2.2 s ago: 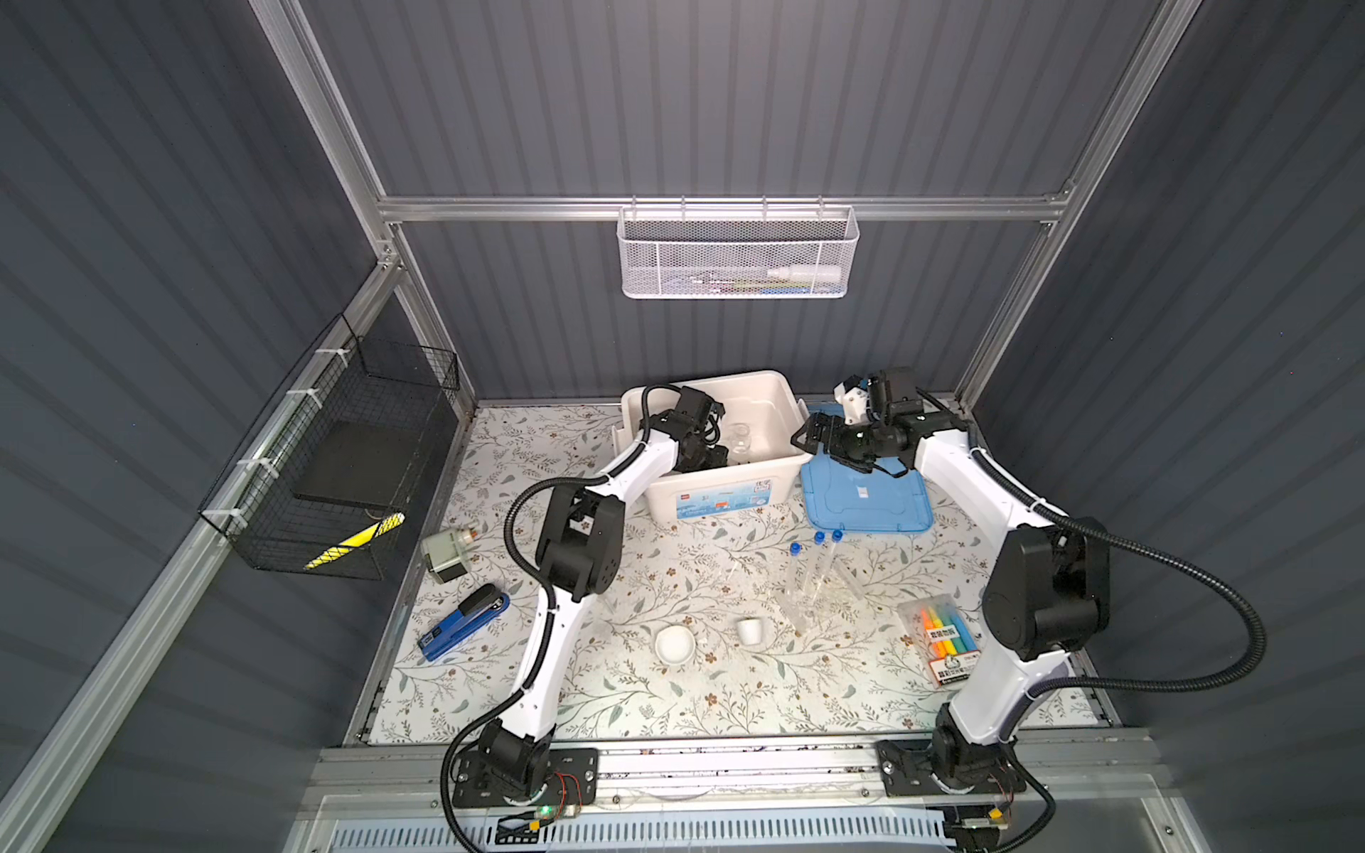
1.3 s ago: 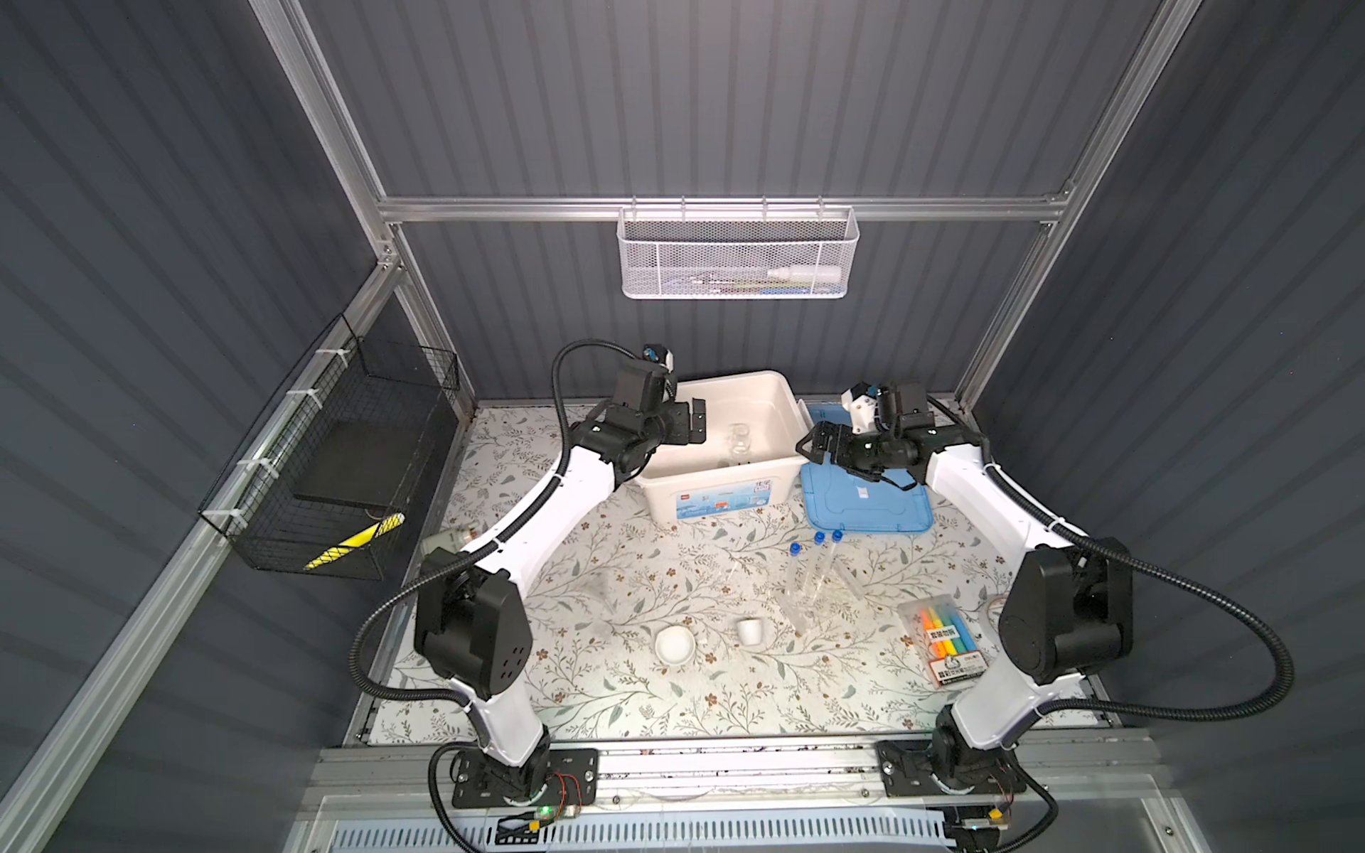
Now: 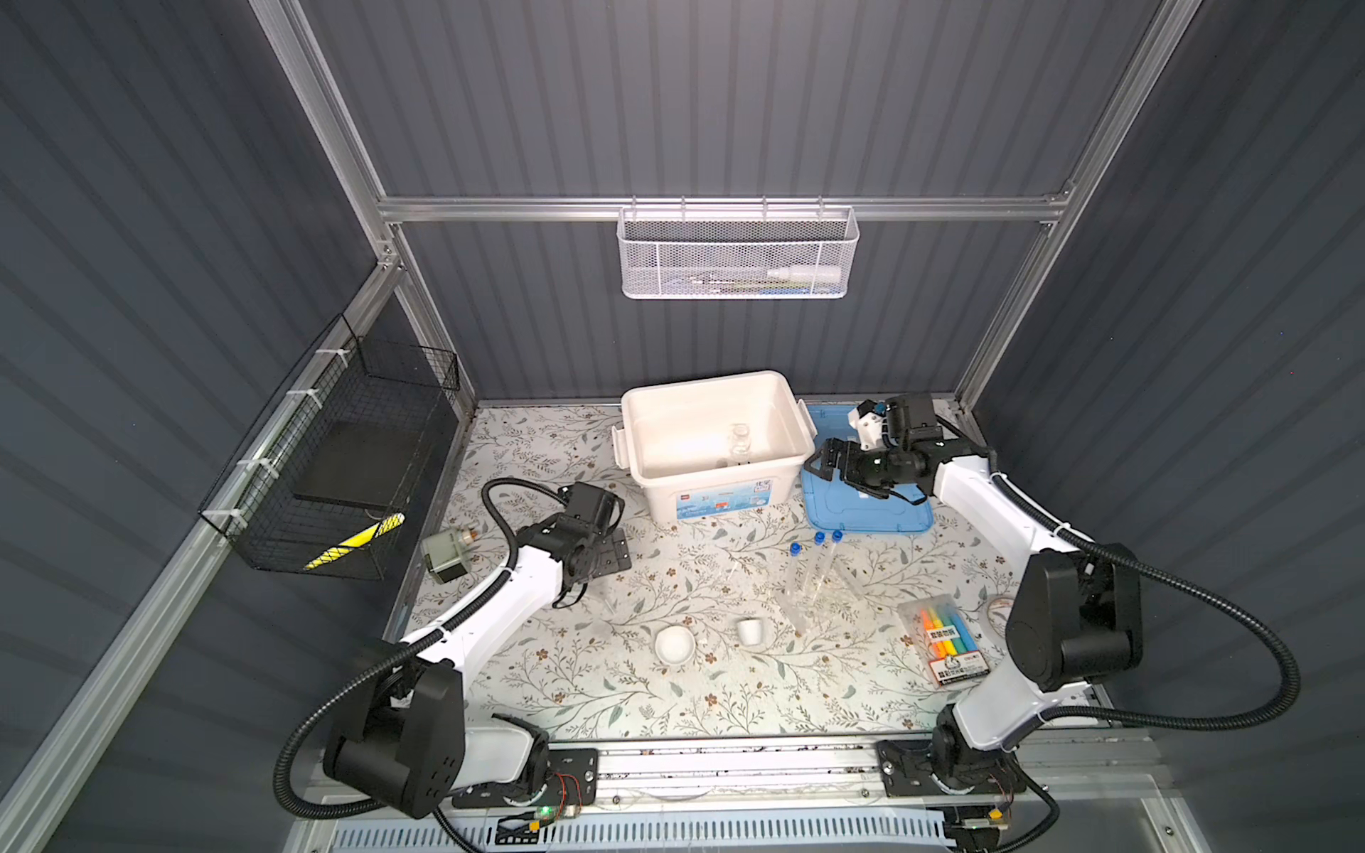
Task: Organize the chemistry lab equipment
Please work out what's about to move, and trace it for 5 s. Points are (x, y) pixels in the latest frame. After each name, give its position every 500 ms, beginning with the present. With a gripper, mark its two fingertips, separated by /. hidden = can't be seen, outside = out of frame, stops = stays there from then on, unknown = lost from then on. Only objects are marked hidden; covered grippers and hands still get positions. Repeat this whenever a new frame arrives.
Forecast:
robot's left gripper: (562, 566)/(614, 552) (583, 573)/(627, 564) (589, 582)/(627, 575) (602, 598)/(625, 592) (615, 592)/(627, 587) (625, 574)/(627, 573) (626, 539)/(627, 539) (611, 447)/(613, 446) (656, 393)/(657, 393) (686, 401)/(687, 400) (692, 426)/(693, 426)

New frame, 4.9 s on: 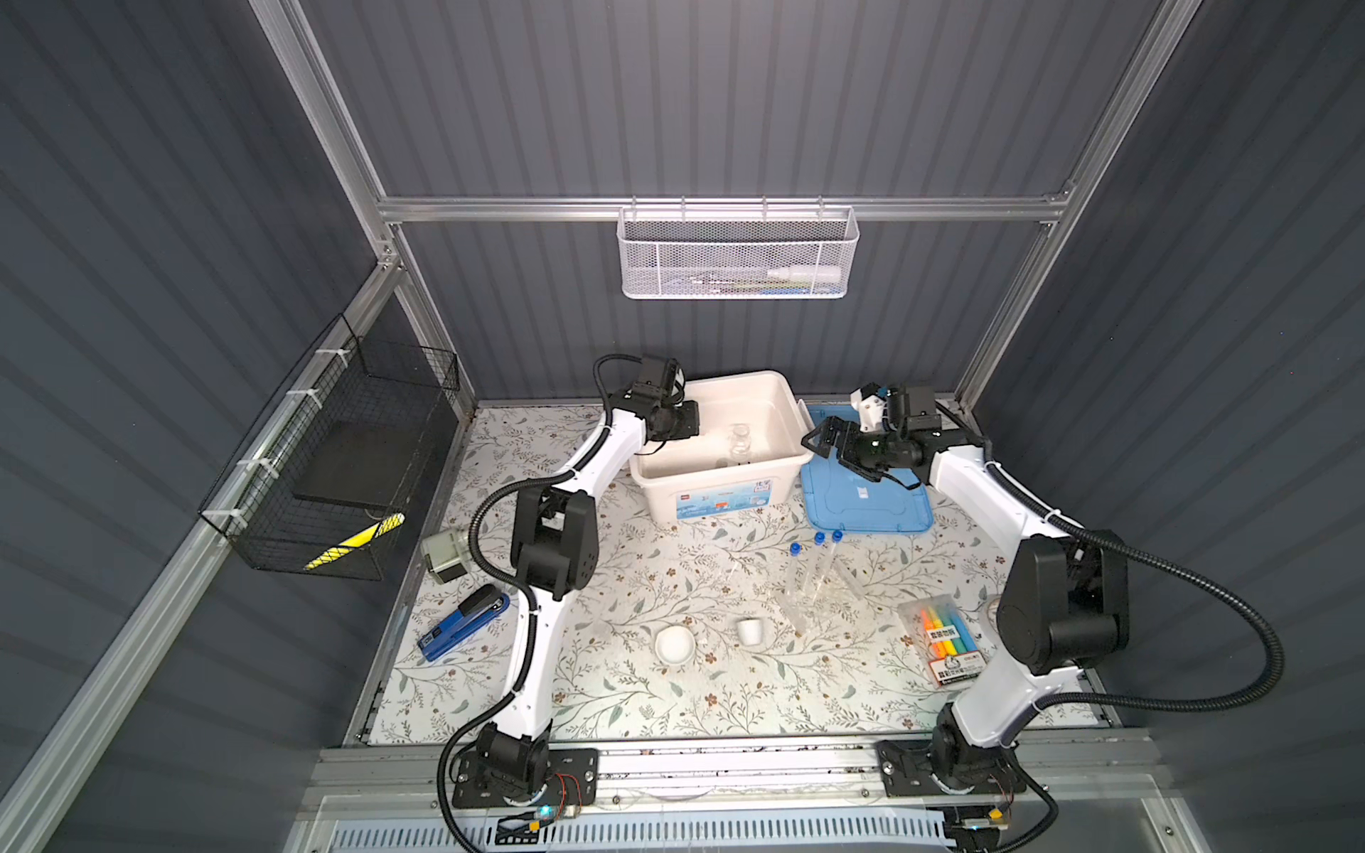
robot's left gripper: (692, 424)/(693, 424) (692, 433)/(693, 433) (689, 436)/(690, 436) (686, 436)/(691, 436) (677, 436)/(700, 437) (664, 423)/(707, 424) (649, 415)/(700, 419) (641, 507)/(698, 508) (646, 591)/(703, 584) (650, 623)/(705, 612) (651, 644)/(702, 631)
robot's right gripper: (804, 441)/(838, 458) (805, 444)/(839, 461) (806, 444)/(842, 461) (809, 448)/(845, 466) (810, 448)/(846, 467) (813, 447)/(849, 466) (818, 451)/(855, 469) (828, 462)/(867, 478) (837, 475)/(878, 490) (844, 479)/(886, 494) (847, 487)/(889, 502)

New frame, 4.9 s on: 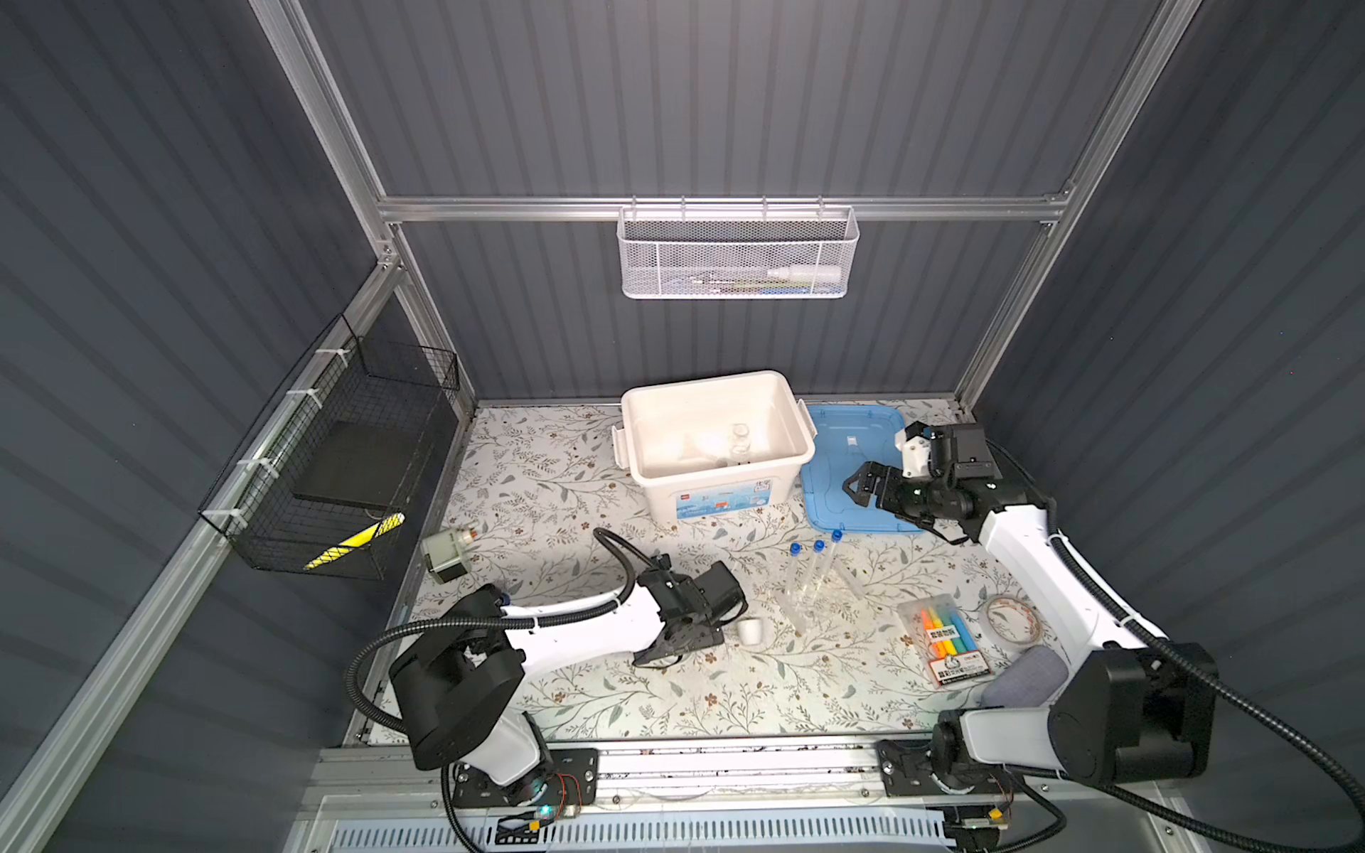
robot's left gripper: (652, 641)/(703, 629) (650, 650)/(699, 638) (656, 649)/(699, 638) (658, 650)/(695, 640) (665, 631)/(701, 623) (683, 538)/(722, 532) (663, 438)/(699, 434) (675, 450)/(706, 451) (678, 464)/(709, 466) (674, 476)/(714, 478) (671, 422)/(721, 424)

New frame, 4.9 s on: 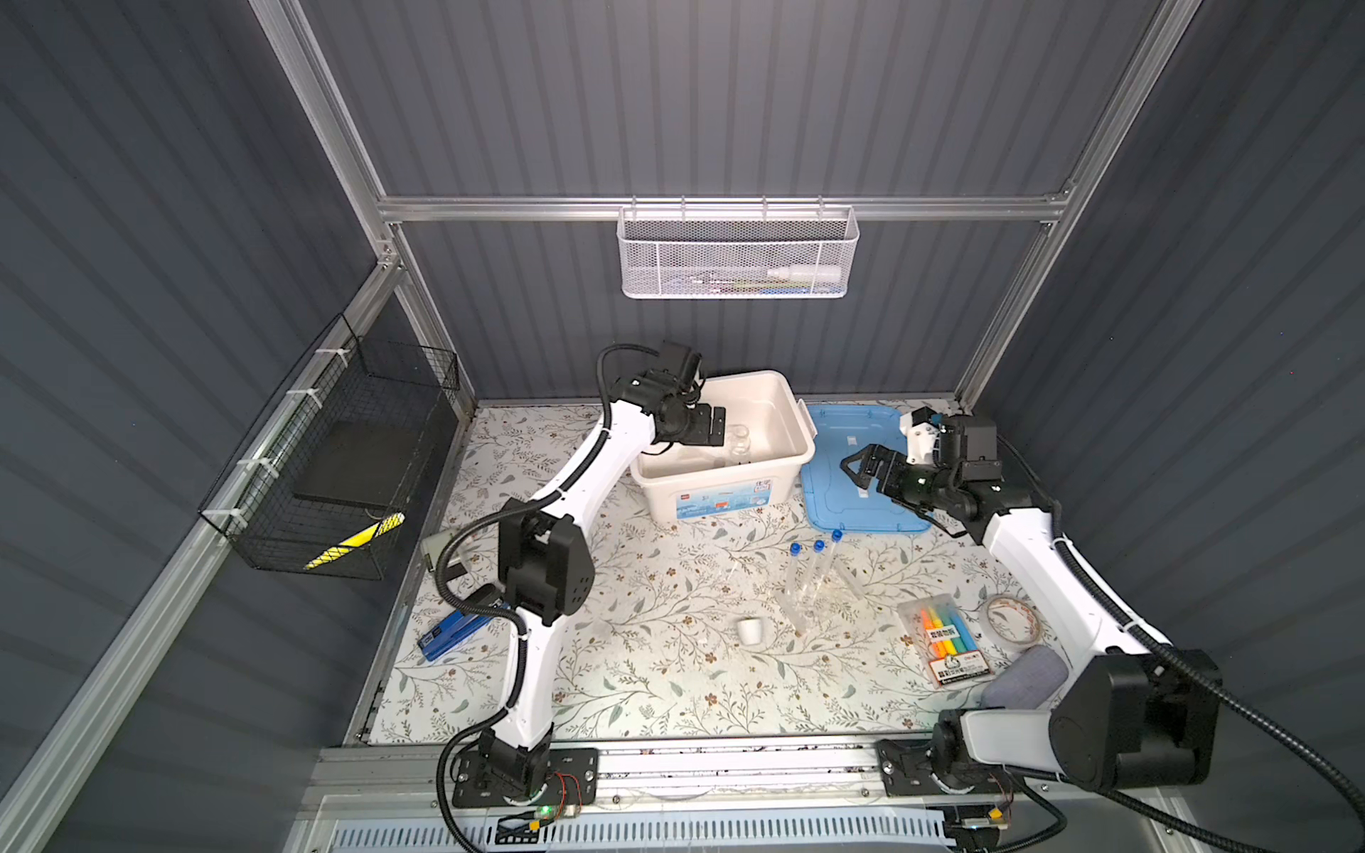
robot's left gripper: (672, 432)/(720, 434) (689, 456)/(743, 467) (715, 567)/(756, 588) (743, 600)/(767, 624) (749, 611)/(768, 634) (744, 610)/(764, 631) (744, 616)/(761, 633) (745, 622)/(756, 632) (744, 629)/(750, 633) (740, 620)/(744, 623) (733, 570)/(737, 572)
robot's right gripper: (844, 464)/(881, 481) (848, 472)/(886, 488) (853, 499)/(893, 513) (871, 521)/(914, 540) (879, 536)/(923, 560) (876, 537)/(920, 561) (876, 539)/(920, 563) (875, 545)/(920, 569) (876, 545)/(921, 570) (875, 546)/(920, 570) (859, 516)/(904, 536)

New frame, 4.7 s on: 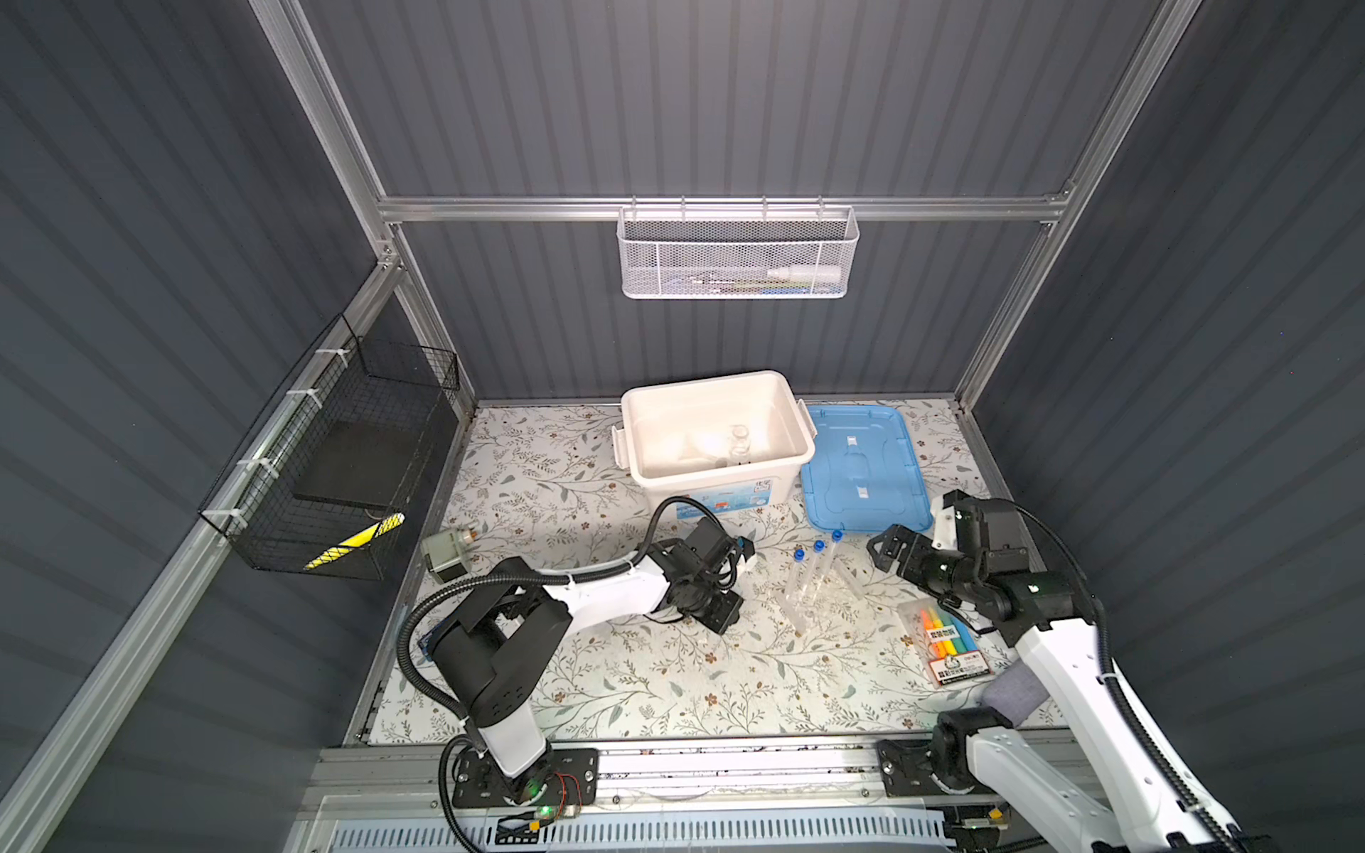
robot's left gripper: (731, 614)/(735, 616) (732, 513)/(736, 515) (718, 425)/(722, 426) (707, 440)/(710, 441) (716, 450)/(720, 450) (720, 460)/(725, 460) (714, 459)/(735, 458) (707, 434)/(740, 433) (696, 410)/(736, 410) stops
robot's right gripper: (871, 544)/(916, 568) (847, 488)/(890, 506) (824, 448)/(864, 462) (842, 439)/(880, 457) (885, 451)/(923, 474) (904, 476)/(944, 500) (912, 476)/(951, 497) (916, 476)/(944, 489) (918, 475)/(936, 481) (911, 483)/(923, 486) (917, 491)/(918, 491)

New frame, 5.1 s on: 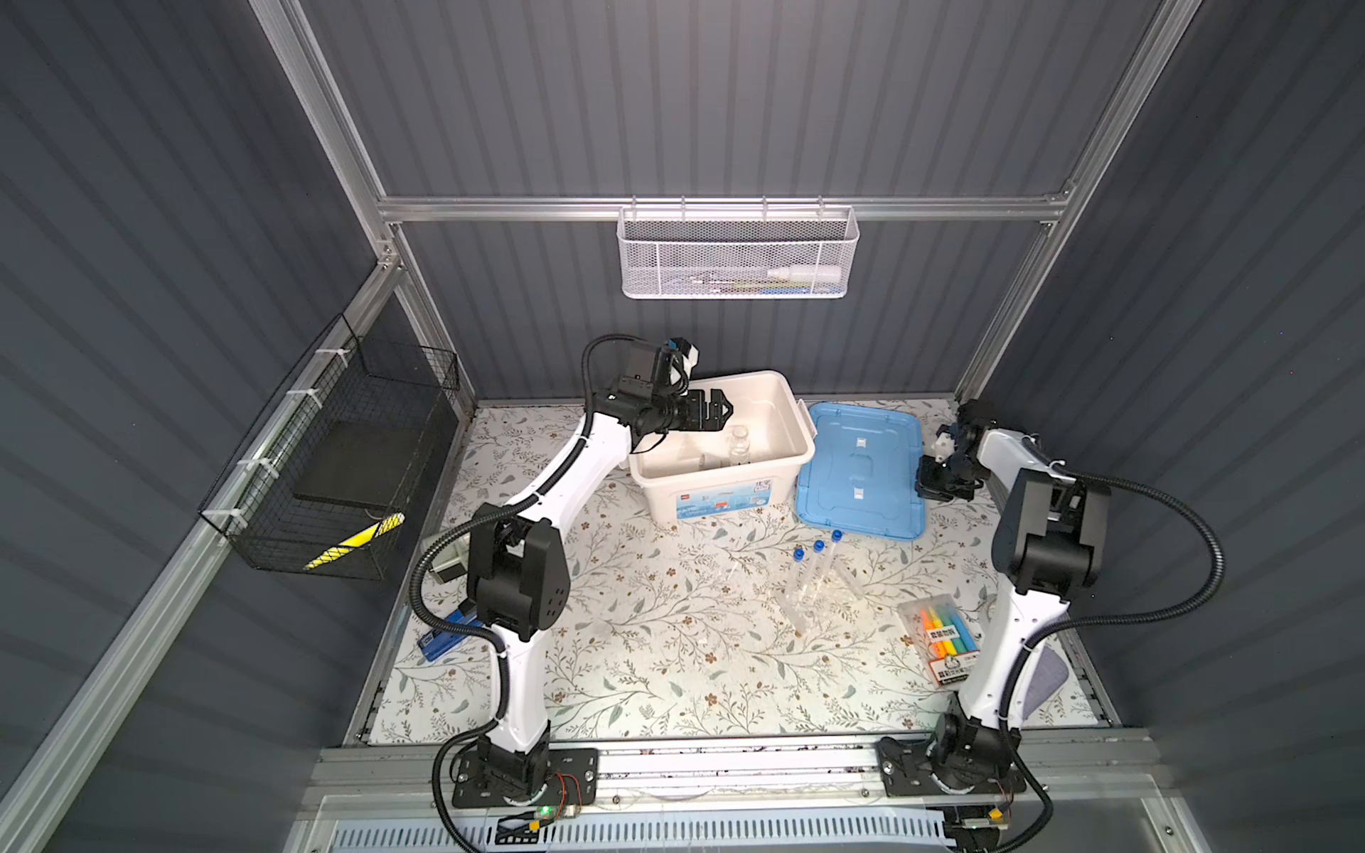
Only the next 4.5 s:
blue plastic lid: (862, 469) (887, 447) (907, 425) (901, 410) (869, 406) (863, 402) stops
robot's left gripper: (687, 409)/(730, 409) (703, 395)/(743, 393) (742, 398)/(776, 393) (769, 389)/(794, 381) (780, 397)/(796, 387) (786, 401)/(799, 392) (793, 396)/(797, 392) stops
robot's right gripper: (921, 494)/(921, 494) (958, 477)/(958, 477) (978, 460)/(978, 460) (971, 450)/(971, 451) (935, 448)/(935, 448) (926, 446)/(927, 446) (917, 444)/(917, 444) (912, 437)/(919, 442) (912, 425)/(927, 442) (911, 408)/(920, 423)

